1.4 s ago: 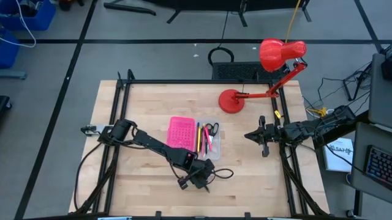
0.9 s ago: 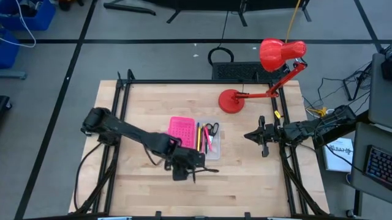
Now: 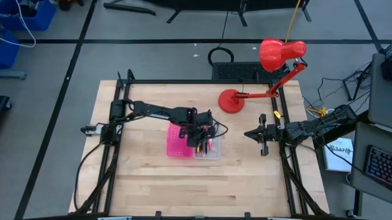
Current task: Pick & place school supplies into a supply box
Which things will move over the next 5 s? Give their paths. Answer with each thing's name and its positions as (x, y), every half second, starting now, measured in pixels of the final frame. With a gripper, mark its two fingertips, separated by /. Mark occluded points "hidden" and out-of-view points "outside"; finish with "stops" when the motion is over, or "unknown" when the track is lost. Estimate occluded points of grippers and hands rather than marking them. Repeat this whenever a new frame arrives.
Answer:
robot's left gripper: (204, 140)/(203, 140) (205, 140)/(202, 140) (194, 146)/(194, 147) (167, 139)/(167, 139) (154, 136)/(154, 136) stops
robot's right gripper: (245, 133)/(245, 133) (245, 133)/(245, 133) (246, 136)/(246, 136) (248, 140)/(248, 140) (250, 139)/(250, 139) (248, 135)/(248, 135) (248, 136)/(248, 136) (248, 136)/(248, 136) (248, 136)/(248, 136) (247, 130)/(247, 130) (247, 132)/(247, 132)

